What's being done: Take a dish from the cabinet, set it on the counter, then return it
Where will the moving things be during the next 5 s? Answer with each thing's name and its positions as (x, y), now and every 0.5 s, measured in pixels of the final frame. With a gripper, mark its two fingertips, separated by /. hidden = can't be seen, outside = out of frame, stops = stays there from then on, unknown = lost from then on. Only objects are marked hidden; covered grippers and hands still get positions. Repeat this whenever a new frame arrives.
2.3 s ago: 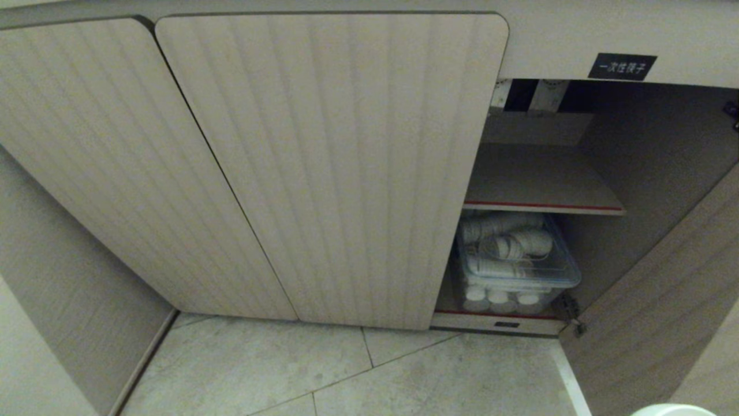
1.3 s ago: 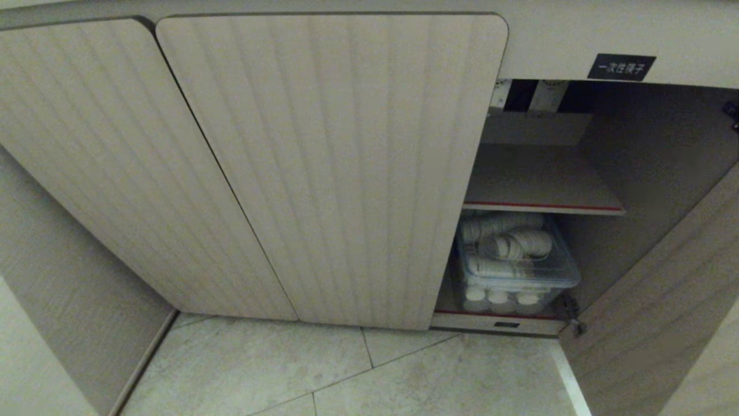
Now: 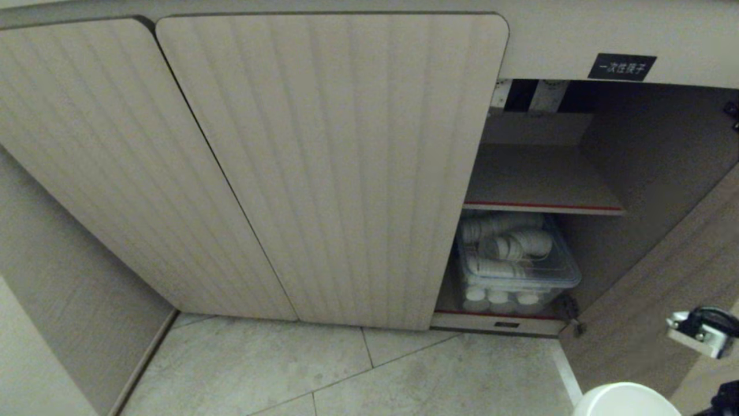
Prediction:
small white bowl: (628, 409) (631, 410) (634, 411) (638, 411) (645, 413) stops

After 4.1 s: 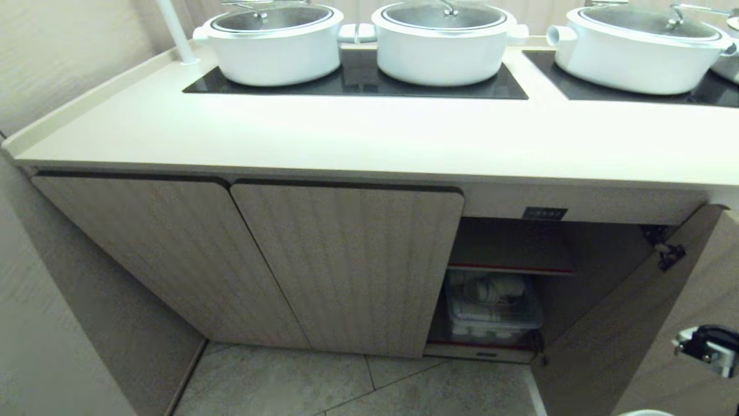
small white bowl: (647, 414) (648, 413) (650, 413) (650, 411) (650, 411) (650, 411) (650, 411) (651, 412) (656, 414) (637, 409) (614, 396)

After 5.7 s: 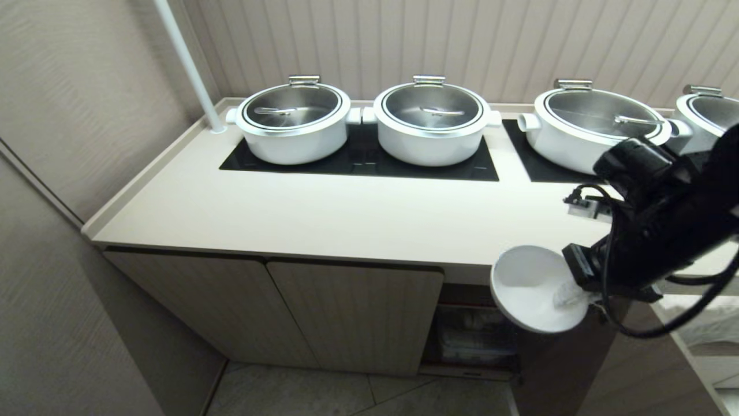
small white bowl: (540, 290) (528, 267) (516, 245) (506, 227) (508, 228) stops
robot's right gripper: (559, 303)/(565, 304) (526, 263)/(532, 266) (523, 259)/(528, 261) (523, 244)/(528, 247) (525, 245)/(530, 248) (524, 247)/(529, 250) (523, 247)/(528, 250) (523, 247)/(528, 251) (517, 243)/(533, 254) (508, 233)/(540, 254) (509, 224)/(549, 246)

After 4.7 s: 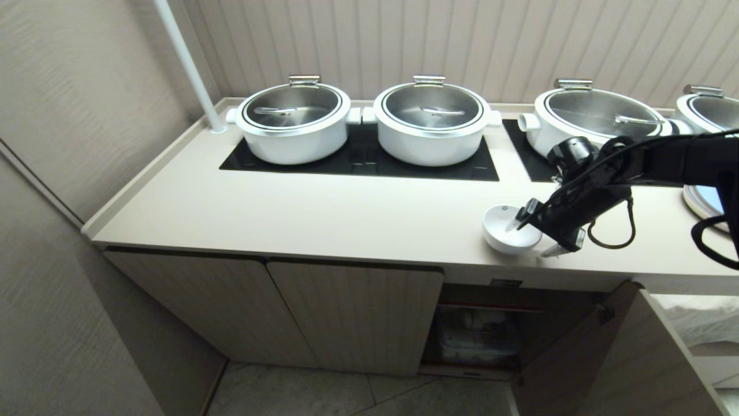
robot's right gripper: (508, 231)/(545, 254) (512, 218)/(555, 237) (511, 209)/(557, 226) (516, 199)/(565, 213) (524, 211)/(576, 219) (551, 225)/(576, 227) (584, 265)/(586, 265) (642, 355)/(645, 354) (696, 406)/(699, 405) outside outside

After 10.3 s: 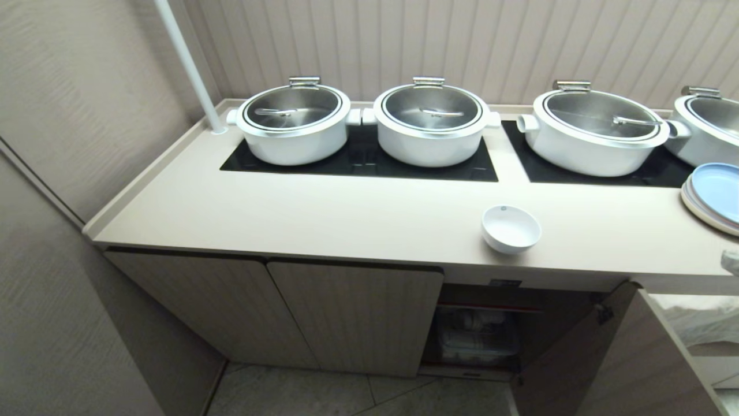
robot's right gripper: (724, 259)/(726, 258) (662, 218)/(664, 218) (606, 221)/(608, 220) (584, 190)/(586, 190) (574, 212)/(576, 212) (572, 223)/(574, 223) (566, 223)/(568, 223) (553, 225)/(562, 224) (539, 226)/(574, 226) (530, 232)/(574, 232) (519, 231)/(565, 233)

